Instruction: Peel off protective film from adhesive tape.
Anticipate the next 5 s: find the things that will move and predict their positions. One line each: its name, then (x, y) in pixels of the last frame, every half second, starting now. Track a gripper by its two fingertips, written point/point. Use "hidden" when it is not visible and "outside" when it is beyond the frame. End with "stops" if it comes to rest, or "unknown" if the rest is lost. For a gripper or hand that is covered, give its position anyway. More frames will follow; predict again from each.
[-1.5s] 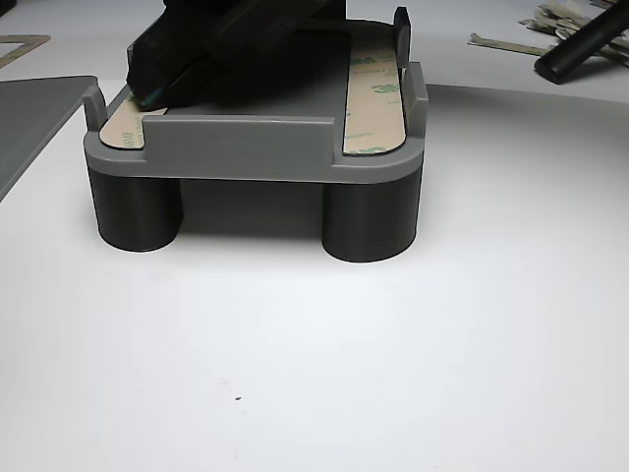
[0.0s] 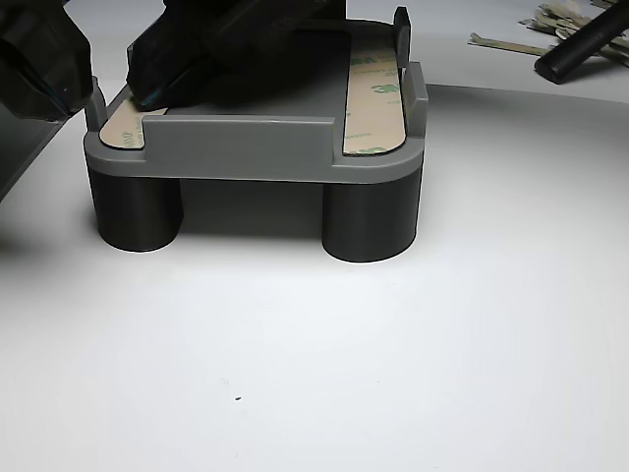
left gripper: (61, 120)/(72, 115) (68, 135)/(79, 130) (76, 150)/(87, 145) (84, 165)/(94, 159) (85, 174)/(95, 169) (88, 177)/(99, 171) stops

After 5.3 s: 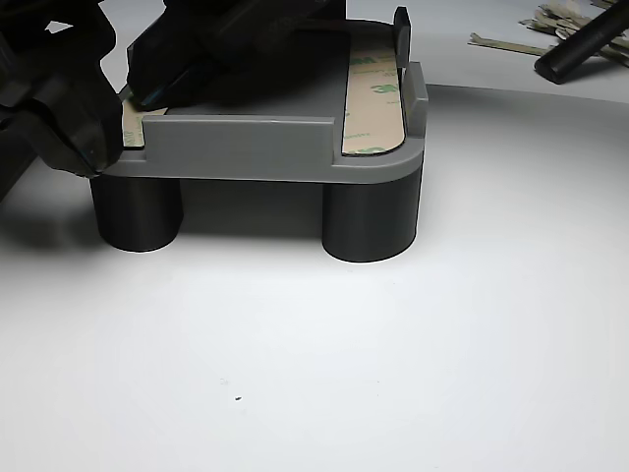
left gripper: (92, 176)/(103, 170) (93, 171)/(104, 165) (94, 167)/(105, 161) (93, 170)/(104, 164) (95, 159)/(106, 154) (97, 149)/(107, 143) (98, 148)/(109, 142) (99, 152)/(110, 147) (98, 157)/(109, 151) (85, 158)/(96, 153) outside

